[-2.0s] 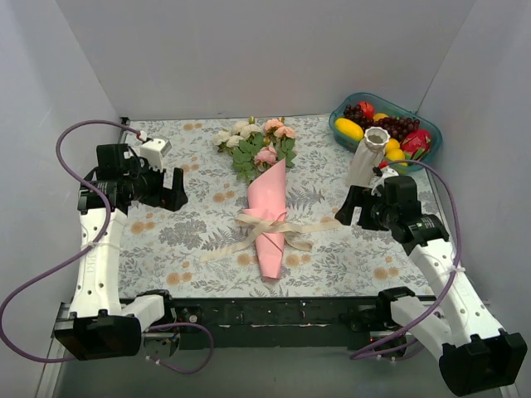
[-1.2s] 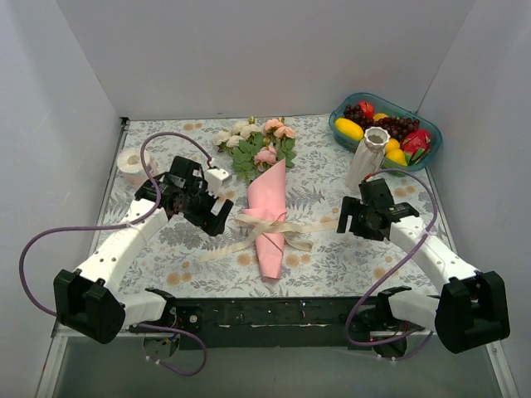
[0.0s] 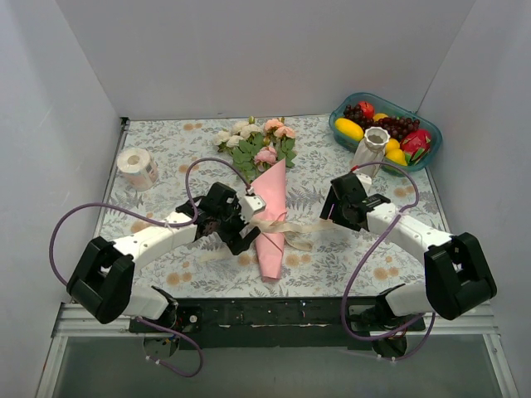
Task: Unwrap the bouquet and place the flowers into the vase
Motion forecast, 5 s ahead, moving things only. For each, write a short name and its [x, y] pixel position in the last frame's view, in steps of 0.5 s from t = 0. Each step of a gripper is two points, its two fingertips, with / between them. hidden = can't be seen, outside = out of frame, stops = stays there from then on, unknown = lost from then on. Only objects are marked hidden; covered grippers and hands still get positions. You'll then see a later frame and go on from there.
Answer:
robot's left gripper: [233, 225]/[249, 248] [244, 228]/[255, 248] [249, 234]/[250, 236] [247, 234]/[247, 235] [245, 233]/[245, 235] [241, 231]/[242, 232] [235, 225]/[235, 227] stops
robot's right gripper: [325, 216]/[345, 223] [327, 216]/[346, 223] [320, 220]/[339, 226] [312, 217]/[325, 221] [319, 219]/[323, 220] [335, 225]/[335, 225] [336, 218]/[343, 220] [293, 226]/[303, 217] [283, 239]/[290, 227] [283, 229]/[288, 219] [280, 235]/[286, 223]

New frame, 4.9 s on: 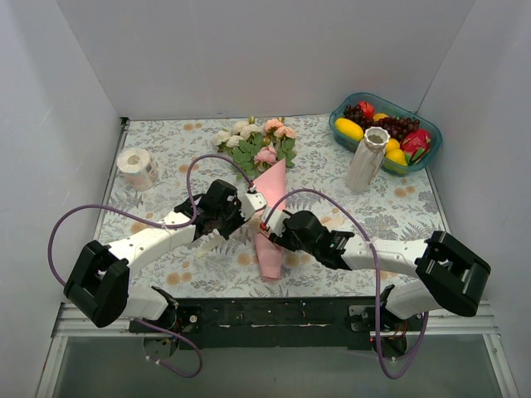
robot's right gripper: [280, 234]/[286, 222] [282, 230]/[282, 229] [283, 222]/[283, 222] [289, 240]/[296, 228] [288, 235]/[294, 225] [289, 229]/[290, 226] [284, 220]/[284, 220] [282, 222]/[284, 219] [274, 220]/[277, 215] [269, 225]/[274, 216] [270, 216]/[270, 216]

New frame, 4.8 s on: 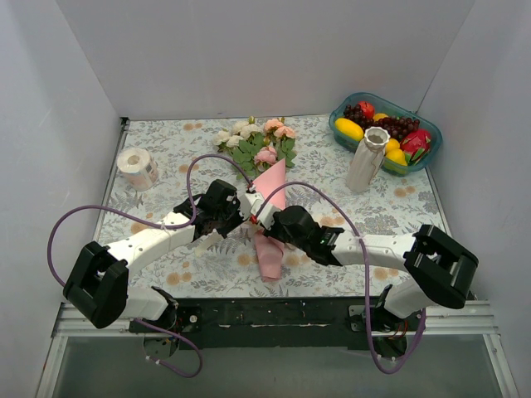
cream ribbon: [263, 227] [262, 219] [260, 212] [241, 225] [229, 221] stops
robot's left gripper: [234, 223]/[234, 225] [231, 224]/[232, 225] [197, 183]/[198, 184] [143, 185]/[145, 185] [119, 178]/[152, 189] [216, 158]/[238, 177] [257, 161]/[274, 175] [266, 169]/[274, 177] [266, 168]/[271, 173] [261, 172]/[270, 179] [263, 178]/[264, 179]
robot's right gripper: [269, 220]/[269, 220] [279, 205]/[279, 205] [315, 191]/[315, 191] [381, 191]/[381, 191] [390, 194]/[416, 194] [362, 186]/[390, 183] [337, 209]/[360, 205] [334, 210]/[356, 206] [334, 208]/[356, 204] stops

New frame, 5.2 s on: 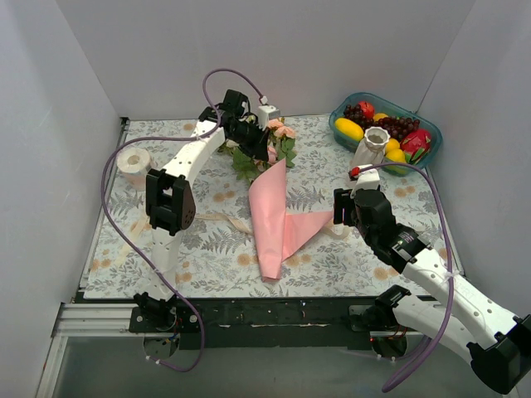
robot's left gripper: [268, 160]/[269, 161] [257, 174]/[266, 182] [251, 174]/[258, 182] [253, 184]/[259, 191] [258, 184]/[258, 185] [259, 177]/[259, 178] [279, 157]/[285, 172] [248, 172]/[258, 184] [249, 180]/[255, 189] [251, 191]/[253, 194] [258, 177]/[258, 178]
robot's right gripper: [335, 204]/[357, 200] [335, 203]/[358, 199] [333, 204]/[355, 200] [330, 205]/[350, 201] [329, 207]/[349, 202] [328, 205]/[348, 201] [329, 204]/[349, 200] [328, 207]/[349, 202] [328, 209]/[348, 205] stops

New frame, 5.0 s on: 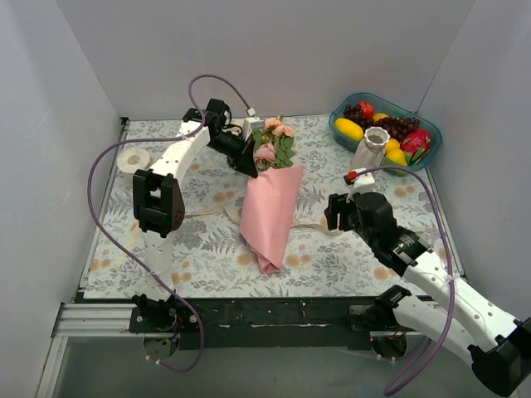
pink wrapping paper: [270, 214] [268, 216] [268, 216] [270, 216] [271, 216] [274, 218] [278, 216] [282, 214] [285, 216] [293, 222] [298, 225]
robot's left gripper: [258, 176]/[259, 176] [293, 173]/[300, 188] [242, 168]/[258, 180] [233, 187]/[241, 195] [248, 196]/[254, 204] [287, 179]/[290, 192] [315, 184]/[316, 195] [308, 156]/[306, 167] [280, 179]/[293, 188] [263, 176]/[281, 186] [261, 177]/[277, 188]
robot's right gripper: [326, 210]/[345, 205] [329, 205]/[350, 200] [335, 204]/[357, 199] [336, 204]/[358, 199] [336, 204]/[359, 199] [341, 199]/[365, 194] [356, 184]/[383, 179] [360, 177]/[389, 172] [355, 172]/[384, 166] [357, 172]/[386, 166] [355, 177]/[384, 170]

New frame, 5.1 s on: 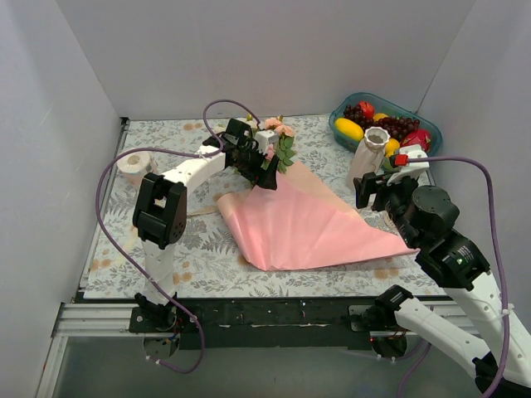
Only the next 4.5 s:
pink wrapping paper: [298, 225] [298, 225] [298, 225] [298, 225] [299, 223] [301, 219] [304, 212] [299, 214] [291, 218] [286, 227]
robot's left gripper: [260, 177]/[277, 188] [263, 191]/[271, 196] [256, 188]/[269, 197] [253, 188]/[264, 195] [260, 193]/[263, 195] [265, 186]/[266, 187] [288, 201]/[289, 203] [276, 227]/[274, 246] [265, 241]/[263, 261] [253, 161]/[272, 189]
robot's right gripper: [354, 177]/[383, 171] [355, 177]/[383, 171] [351, 179]/[378, 172] [350, 179]/[377, 172] [350, 179]/[377, 172] [349, 179]/[376, 172] [348, 179]/[375, 171] [345, 174]/[373, 165] [319, 187]/[340, 179] [309, 248]/[314, 243]

